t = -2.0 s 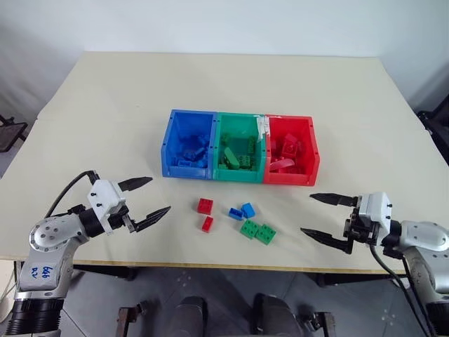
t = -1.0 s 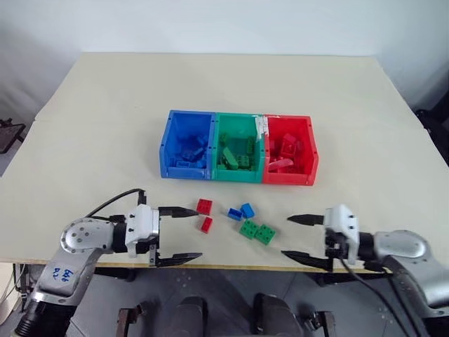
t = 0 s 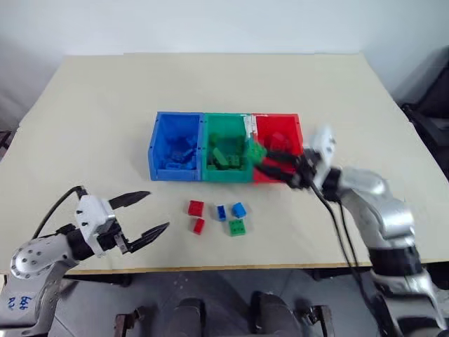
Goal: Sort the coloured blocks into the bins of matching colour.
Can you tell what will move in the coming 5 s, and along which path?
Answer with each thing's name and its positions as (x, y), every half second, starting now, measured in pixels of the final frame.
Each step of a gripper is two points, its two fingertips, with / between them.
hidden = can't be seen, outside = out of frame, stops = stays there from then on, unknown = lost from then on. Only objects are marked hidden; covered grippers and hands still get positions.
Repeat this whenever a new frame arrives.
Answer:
green square block: (255, 151) (235, 140) (232, 138) (233, 138) (235, 138) (233, 138) (231, 138) (228, 138) (236, 138) (232, 138) (230, 138)
green square block: (237, 227) (239, 228) (238, 227) (238, 227) (243, 229) (246, 222) (237, 187) (224, 146) (225, 145) (222, 145) (220, 145)
narrow dark blue block: (221, 213) (224, 213) (222, 213) (222, 213) (218, 268) (97, 287) hidden hidden hidden hidden hidden
left gripper: (151, 192)/(170, 223) (139, 193)/(161, 220) (188, 197)/(196, 234) (180, 216)/(187, 252) (172, 217)/(181, 253) (171, 214)/(181, 249) (157, 208)/(172, 241) (133, 201)/(157, 228) (184, 192)/(195, 225) (176, 202)/(187, 234) (159, 210)/(174, 242)
right gripper: (257, 152)/(253, 166) (250, 124)/(232, 144) (301, 200)/(297, 232) (246, 206)/(250, 241) (235, 221)/(238, 240) (235, 215)/(238, 231) (234, 173)/(230, 192) (232, 120)/(216, 143) (308, 190)/(297, 218) (261, 202)/(251, 230) (236, 205)/(231, 217)

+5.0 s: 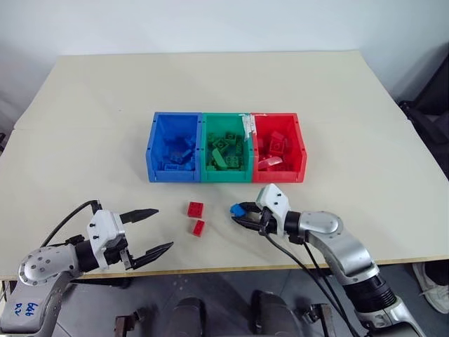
green square block: (230, 138) (222, 138) hidden (218, 138) (227, 138) (234, 138) hidden hidden hidden (229, 138) (236, 139)
green square block: (220, 145) (212, 145) hidden (208, 146) (217, 145) (224, 145) hidden hidden hidden (219, 146) (226, 146)
light blue block: (238, 211) (191, 159) (176, 159) (172, 161) (180, 159) (187, 158) hidden hidden hidden (182, 159) (189, 159)
red square block: (195, 210) (189, 211) (188, 212) (186, 213) (193, 211) (198, 209) (231, 177) (272, 136) (272, 145) (269, 147) (276, 147)
narrow red block: (199, 228) (192, 230) (192, 230) (190, 232) (196, 229) (210, 230) (211, 230) (213, 230) (210, 231) (208, 232) (213, 230)
left gripper: (159, 210)/(174, 242) (125, 205)/(150, 230) (110, 209)/(140, 230) (116, 209)/(139, 233) (175, 197)/(183, 230) (192, 197)/(196, 225) (227, 169)/(233, 189) (268, 132)/(276, 148) (273, 125)/(284, 148) (153, 155)/(169, 185) (119, 204)/(137, 232)
right gripper: (236, 205)/(231, 217) (192, 154)/(189, 166) (173, 127)/(160, 149) (249, 179)/(246, 213) (275, 197)/(274, 233) (279, 206)/(276, 243) (306, 188)/(291, 217) (335, 169)/(307, 189) (333, 171)/(302, 191) (288, 176)/(272, 208) (271, 190)/(269, 225)

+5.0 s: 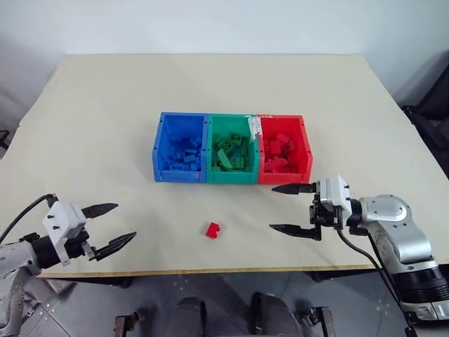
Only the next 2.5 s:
narrow red block: (213, 230) (210, 231) (211, 230) (240, 178) (284, 150) (274, 166)
left gripper: (119, 204)/(137, 232) (215, 212)/(215, 248) (219, 220)/(217, 242) (241, 166)/(246, 183) (282, 117)/(292, 136) (263, 114)/(275, 145)
right gripper: (271, 190)/(269, 225) (295, 211)/(294, 248) (302, 218)/(296, 255) (314, 199)/(295, 229) (330, 178)/(301, 198) (313, 171)/(286, 194)

